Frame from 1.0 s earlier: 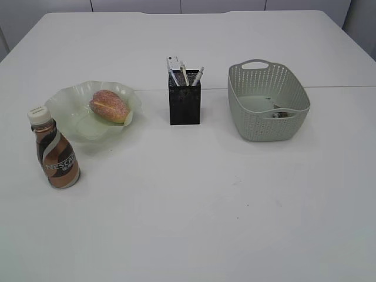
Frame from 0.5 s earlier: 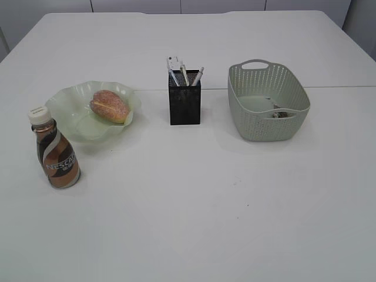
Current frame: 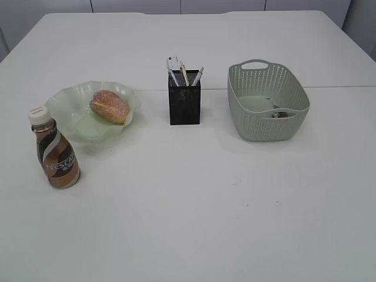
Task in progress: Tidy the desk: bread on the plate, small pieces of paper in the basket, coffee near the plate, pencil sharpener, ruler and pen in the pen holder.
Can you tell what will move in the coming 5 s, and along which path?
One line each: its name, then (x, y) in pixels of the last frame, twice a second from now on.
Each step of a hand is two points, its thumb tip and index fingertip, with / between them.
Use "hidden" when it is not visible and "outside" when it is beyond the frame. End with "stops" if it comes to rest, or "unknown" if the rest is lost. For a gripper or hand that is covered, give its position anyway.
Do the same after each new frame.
human hand: outside outside outside outside outside outside outside outside (375, 197)/(309, 210) (303, 69)/(108, 73) (282, 0)/(0, 12)

